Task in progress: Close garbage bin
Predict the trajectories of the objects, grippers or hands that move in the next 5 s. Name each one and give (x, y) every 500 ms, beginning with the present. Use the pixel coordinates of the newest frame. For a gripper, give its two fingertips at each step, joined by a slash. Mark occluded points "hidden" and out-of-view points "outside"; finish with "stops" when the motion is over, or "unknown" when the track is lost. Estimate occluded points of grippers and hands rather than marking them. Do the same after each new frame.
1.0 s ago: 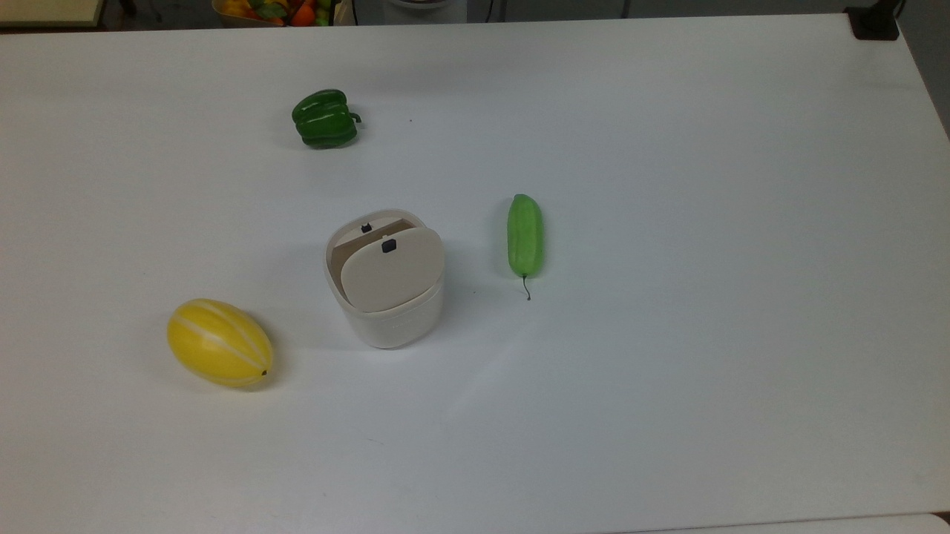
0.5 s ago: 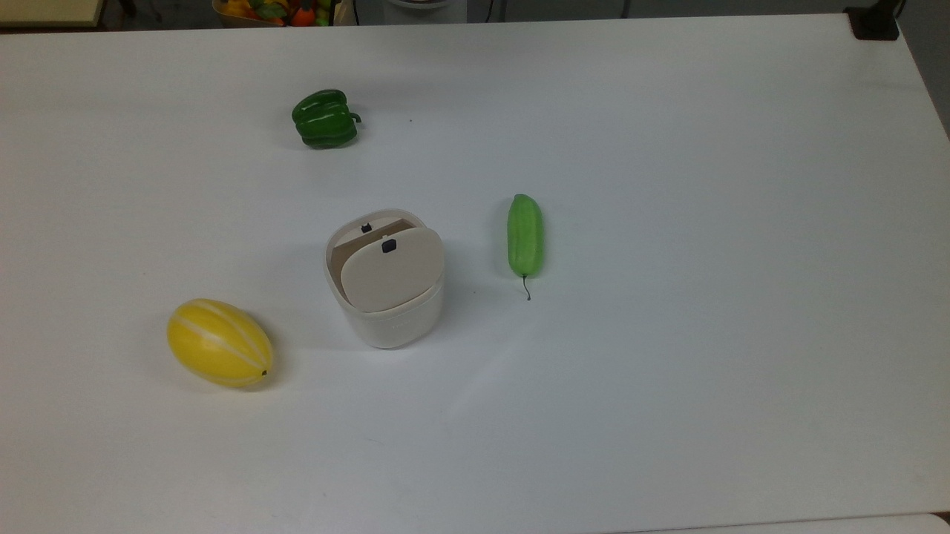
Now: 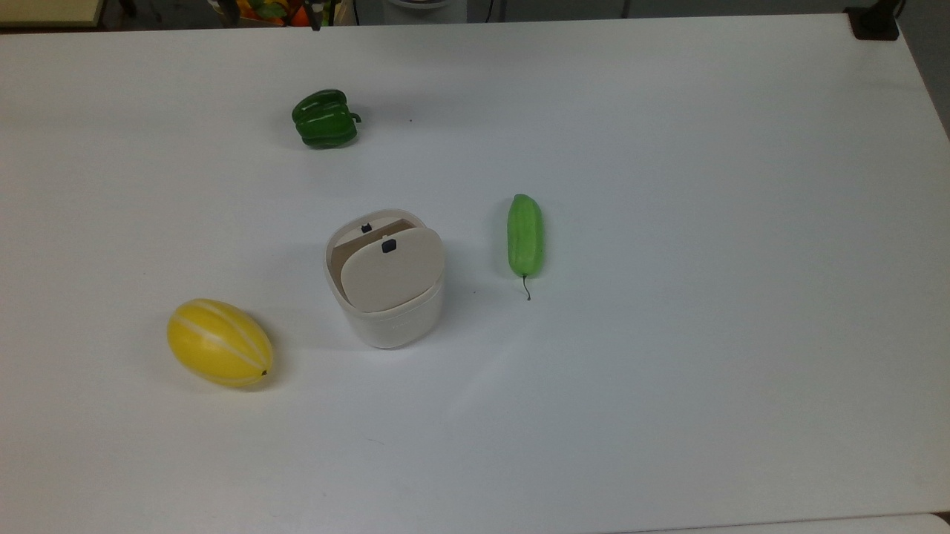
gripper: (244, 31)/(318, 35) (244, 40)/(317, 44) (284, 49)/(299, 49) (327, 92)/(328, 92) (388, 176)/(388, 175) (402, 255)/(403, 255) (402, 278)/(402, 278) (374, 249)/(375, 249) (377, 248)/(378, 248) (376, 248)/(377, 248) (369, 240)/(369, 240)

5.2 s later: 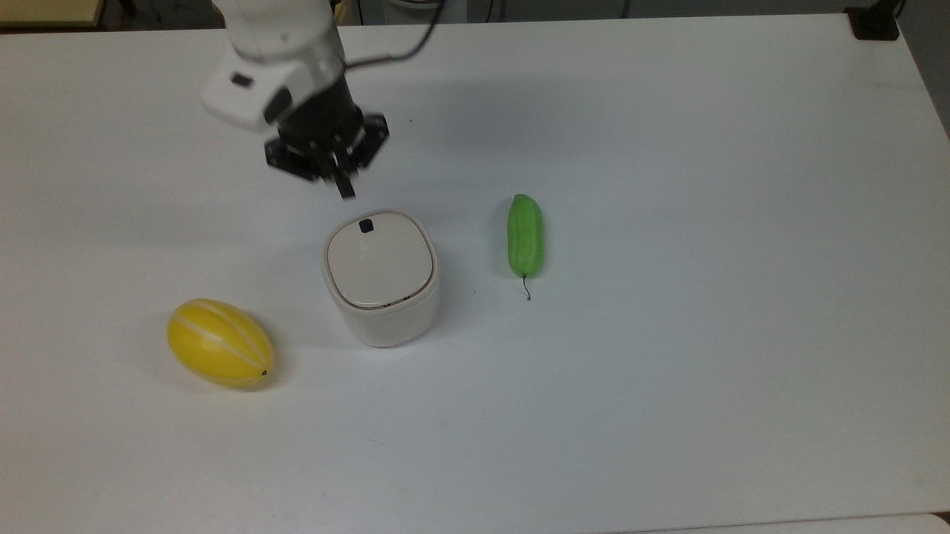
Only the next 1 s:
gripper: (349, 195)/(350, 195) (329, 78)/(343, 76) (309, 16)/(378, 11)

